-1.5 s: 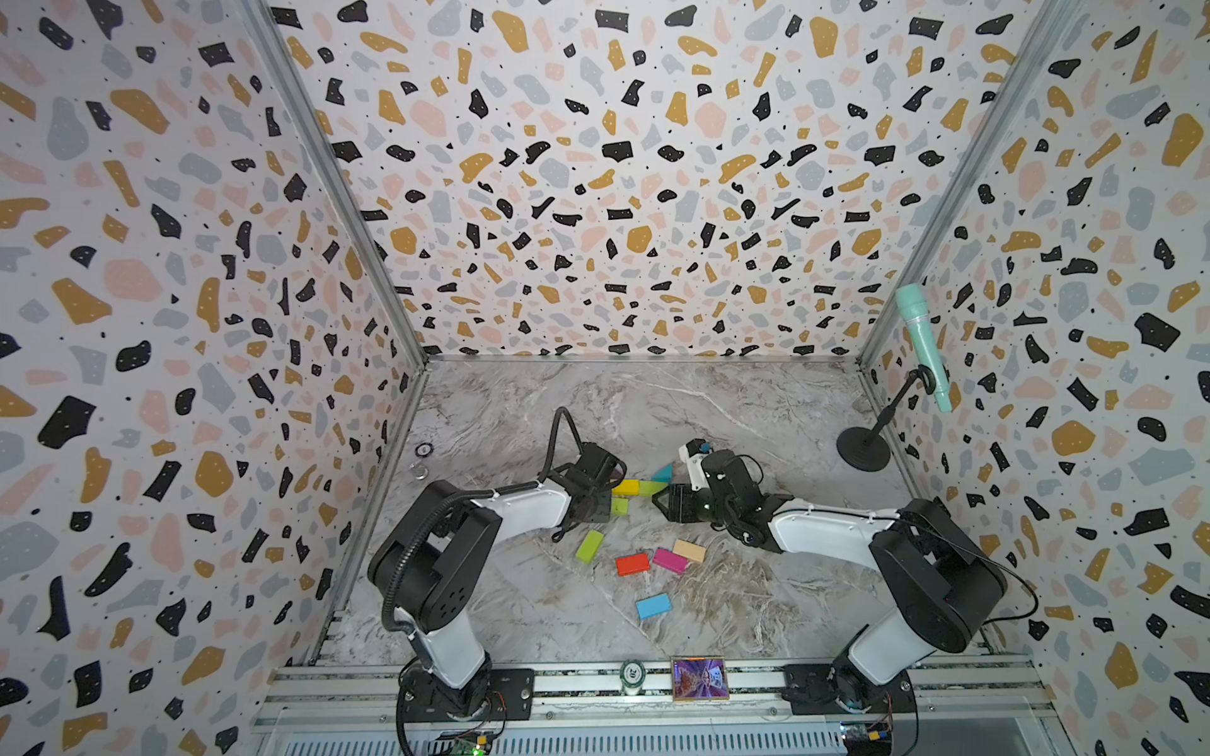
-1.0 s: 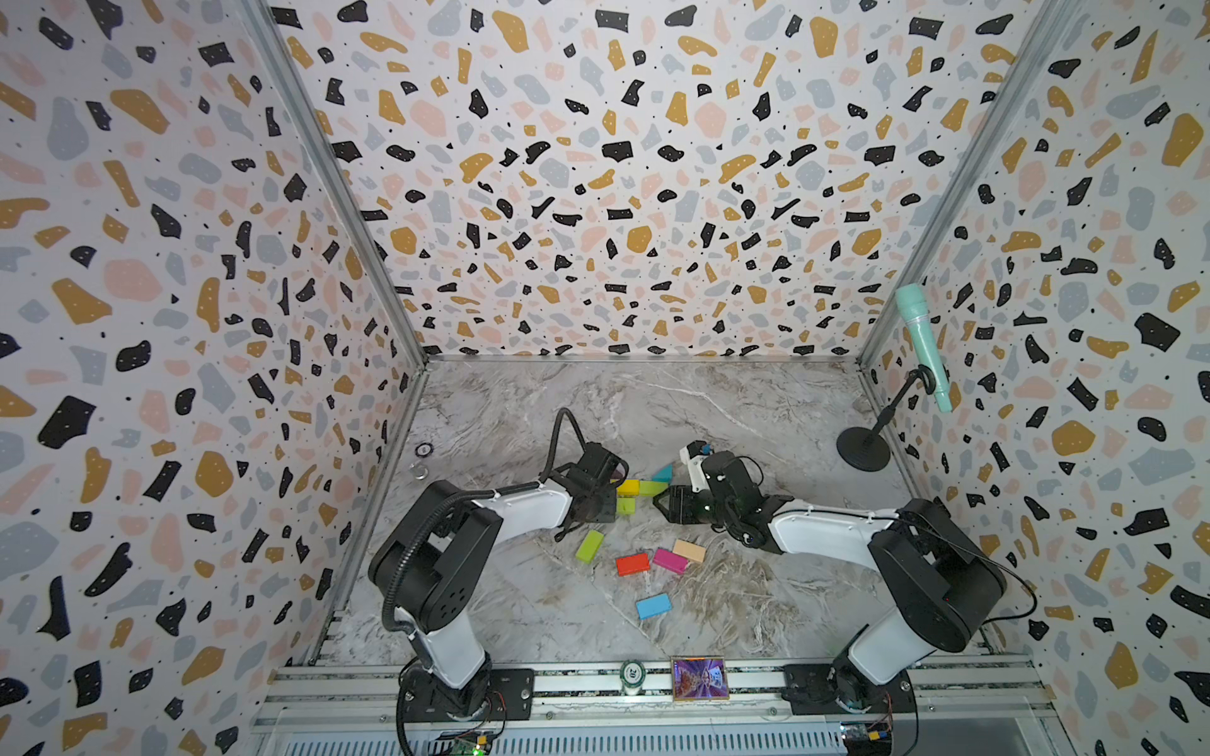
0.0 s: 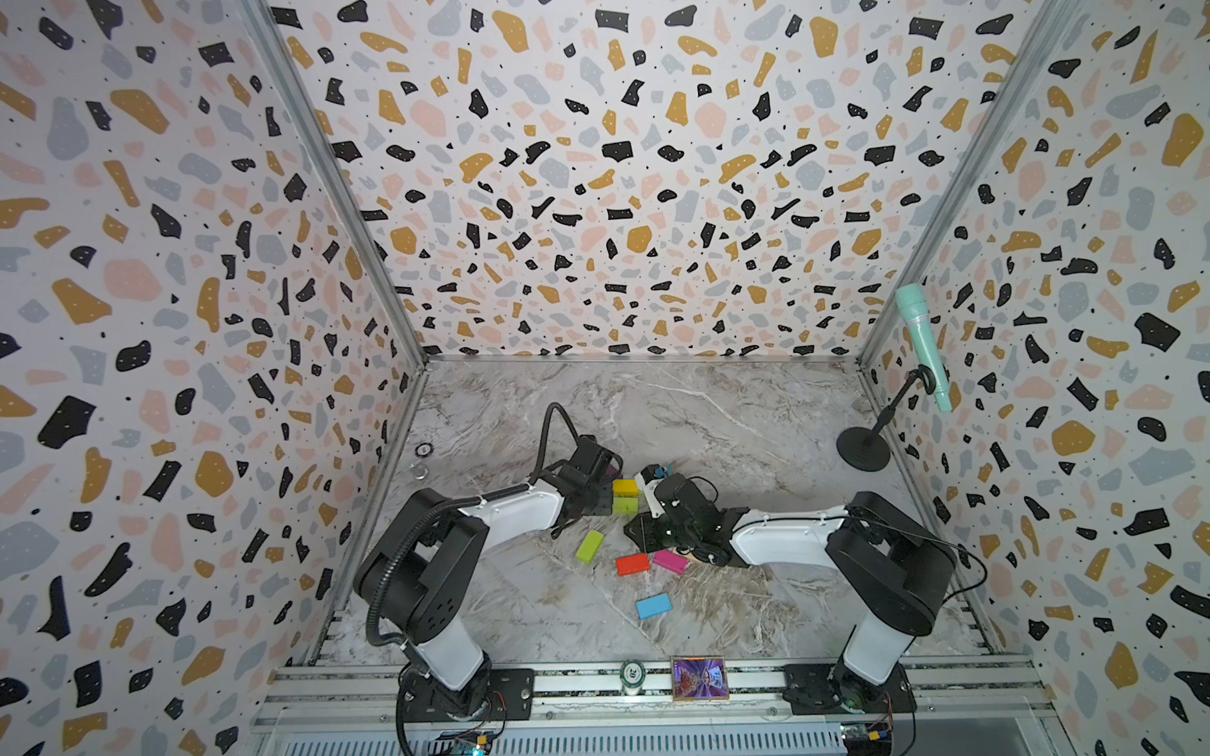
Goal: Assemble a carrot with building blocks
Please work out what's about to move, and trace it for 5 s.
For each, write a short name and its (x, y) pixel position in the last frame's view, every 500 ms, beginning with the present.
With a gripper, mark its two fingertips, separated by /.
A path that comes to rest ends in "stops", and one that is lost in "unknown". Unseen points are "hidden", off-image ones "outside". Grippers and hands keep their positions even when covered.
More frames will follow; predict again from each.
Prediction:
robot's right gripper: (624, 530)/(631, 529) (618, 527)/(623, 527) (620, 520)/(625, 520) (616, 515)/(621, 514) (616, 513)/(621, 513) (615, 512)/(622, 511) (620, 504)/(639, 501) (670, 533)/(708, 536) (672, 546)/(712, 557) (670, 545)/(699, 556) (662, 540)/(693, 551)

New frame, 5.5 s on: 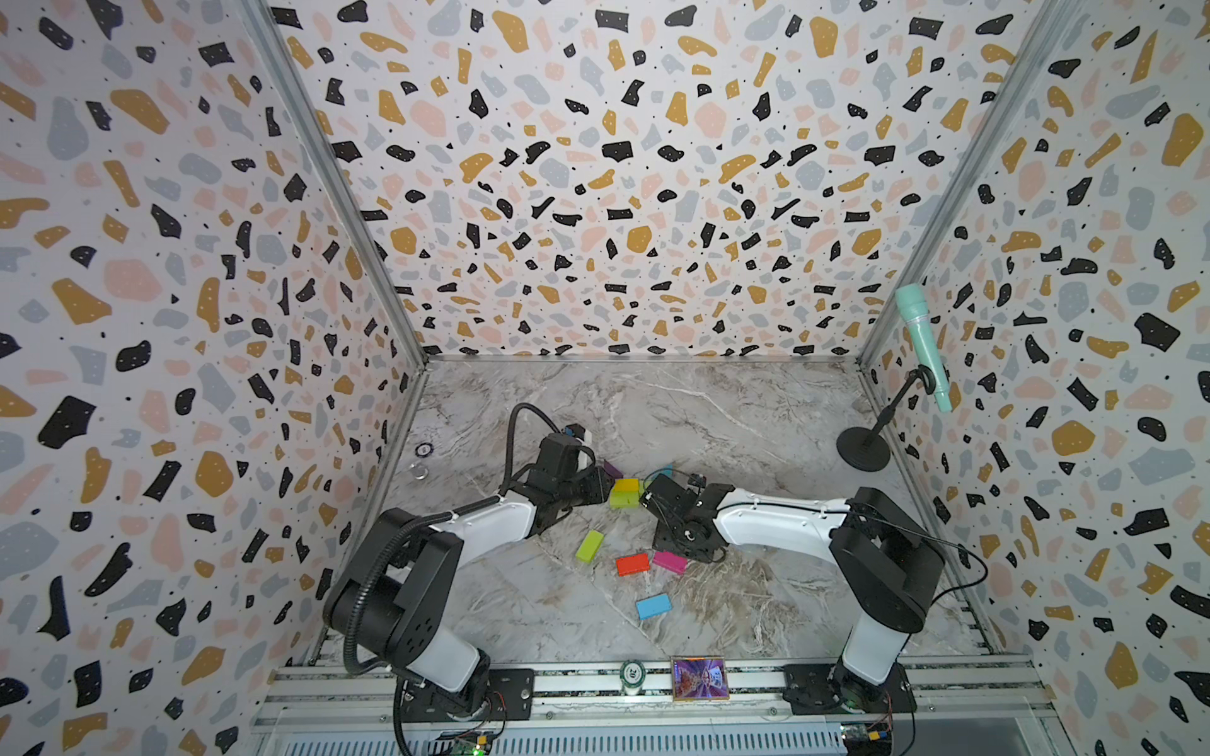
robot's right gripper: (663, 541)/(693, 550) (664, 534)/(693, 539) (653, 508)/(680, 510) (647, 501)/(674, 502) (648, 502)/(680, 503) (663, 504)/(696, 508) (695, 512)/(706, 512) (673, 508)/(690, 509) (668, 507)/(686, 509) (696, 501)/(707, 502) (680, 498)/(691, 499)

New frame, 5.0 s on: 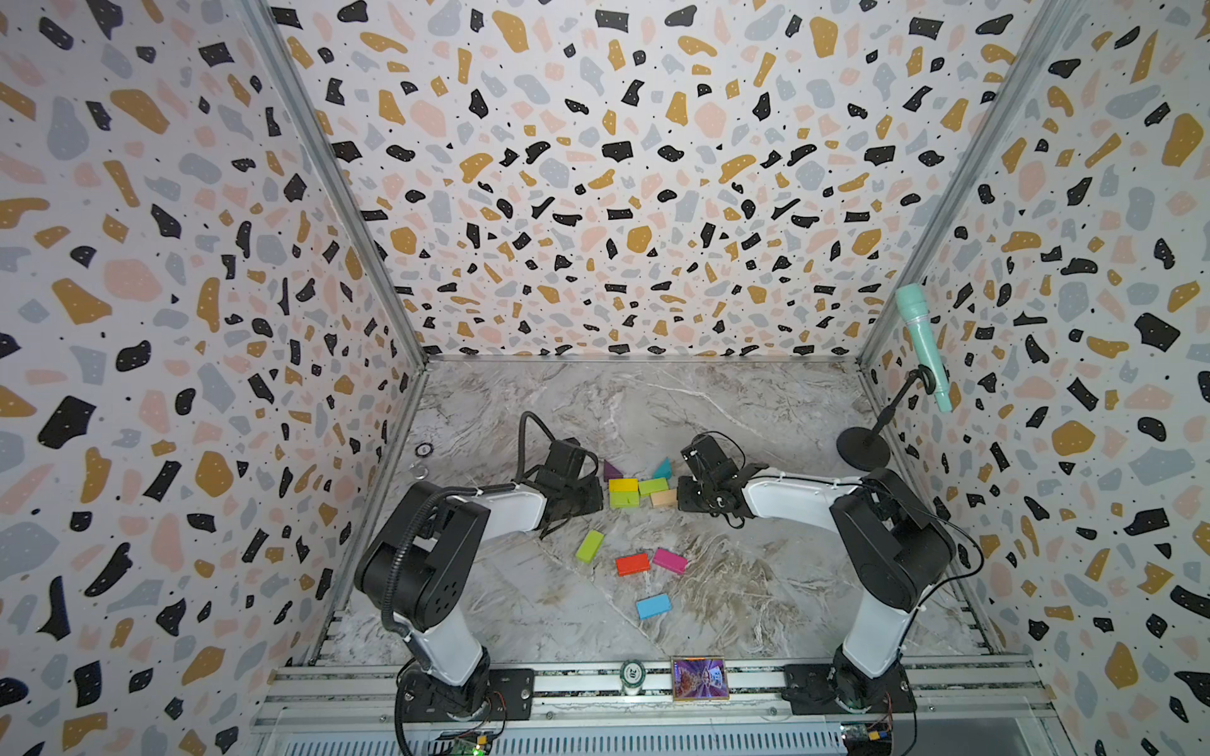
robot's left gripper: (595, 499)/(600, 498) (600, 500)/(604, 500) (603, 500)/(608, 499) (606, 500)/(610, 499) (606, 499)/(610, 499) (606, 499)/(610, 499) (606, 499)/(610, 499) (594, 485)/(603, 484) (562, 471)/(581, 465) (572, 476)/(589, 471) (577, 478)/(593, 472)
robot's right gripper: (680, 498)/(691, 499) (672, 501)/(683, 502) (669, 500)/(679, 500) (672, 495)/(683, 497) (678, 490)/(689, 492) (670, 487)/(682, 489) (667, 488)/(679, 490) (675, 488)/(692, 491) (657, 562)/(696, 565) (649, 556)/(687, 564) (648, 556)/(681, 568)

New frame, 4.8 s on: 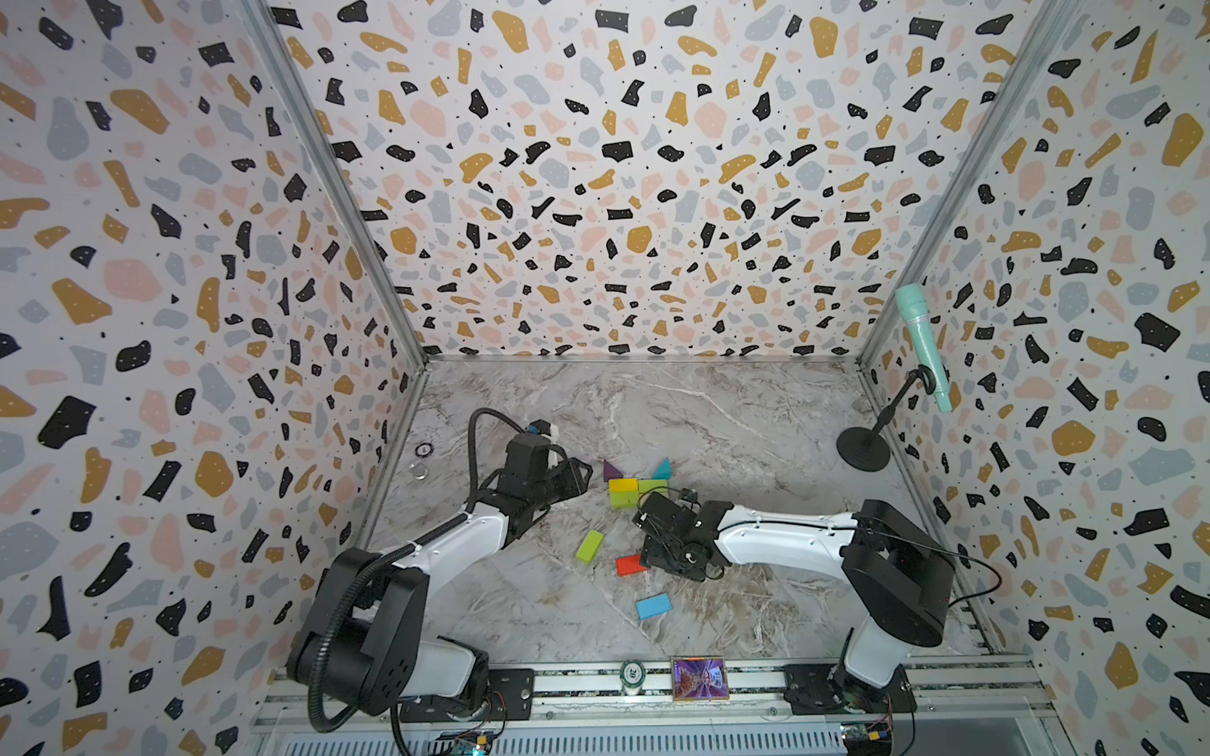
magenta block: hidden hidden hidden hidden (658, 561) (658, 561) hidden (656, 542) (660, 524) (659, 521) (648, 521)
robot's left gripper: (575, 475)/(591, 470) (580, 475)/(595, 470) (581, 475)/(596, 469) (582, 476)/(597, 471) (584, 479)/(599, 473) (585, 483)/(598, 479) (578, 506)/(592, 502) stops
robot's right gripper: (648, 556)/(682, 566) (647, 555)/(682, 568) (652, 557)/(684, 569) (646, 553)/(680, 567) (644, 552)/(676, 565) (652, 549)/(687, 558) (655, 576)/(685, 576) (661, 540)/(682, 540) (676, 526)/(697, 525) (680, 528)/(701, 528) (656, 513)/(676, 512)

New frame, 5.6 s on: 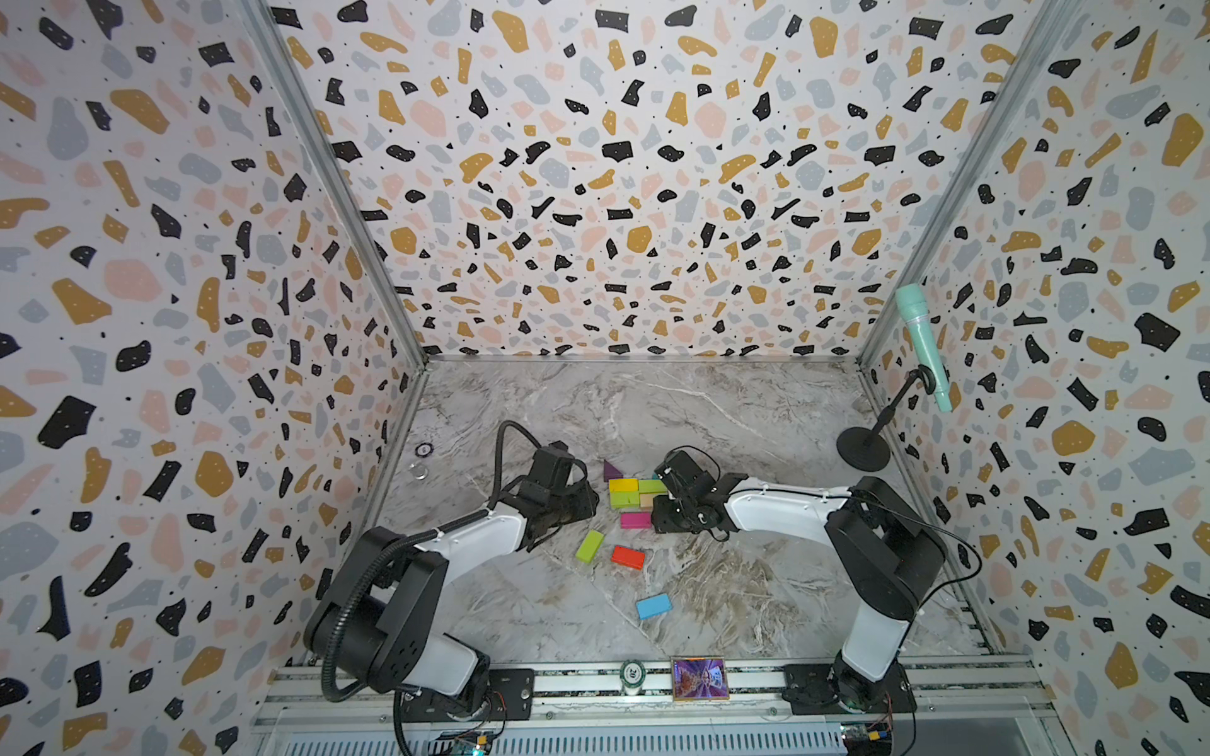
robot's right gripper: (651, 521)/(671, 520) (645, 518)/(665, 518) (639, 516)/(659, 516) (638, 527)/(660, 527) (628, 540)/(640, 539) (622, 528)/(631, 528) (619, 525)/(628, 525) (615, 527)/(627, 527) (605, 545)/(645, 540) (612, 559)/(652, 554) (625, 564)/(661, 557)

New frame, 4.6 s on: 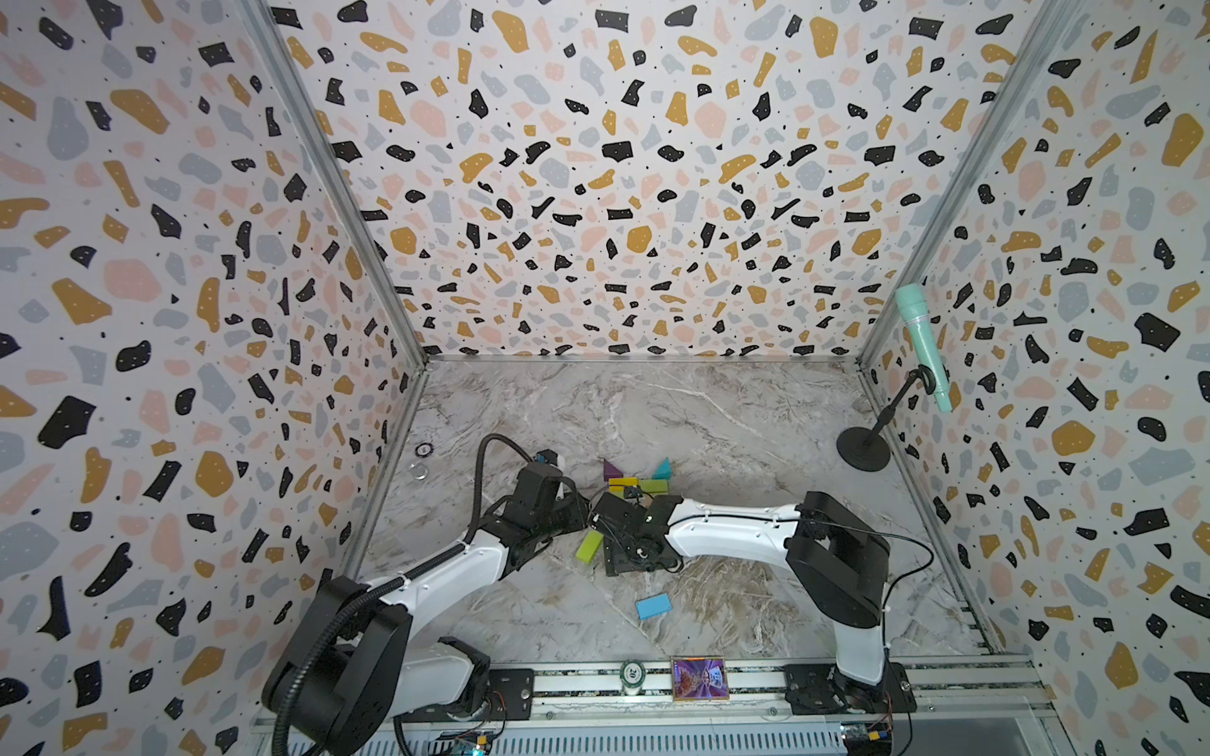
robot's left gripper: (579, 508)/(590, 505) (578, 513)/(590, 510) (581, 513)/(592, 510) (583, 510)/(594, 507) (586, 511)/(591, 509) (594, 511)/(596, 511) (600, 513)/(601, 513) stops
robot's right gripper: (614, 561)/(654, 556) (631, 561)/(666, 555) (647, 531)/(677, 526) (645, 521)/(674, 516) (654, 514)/(685, 510) (693, 519)/(702, 520) (680, 521)/(688, 522) (670, 516)/(678, 517) stops

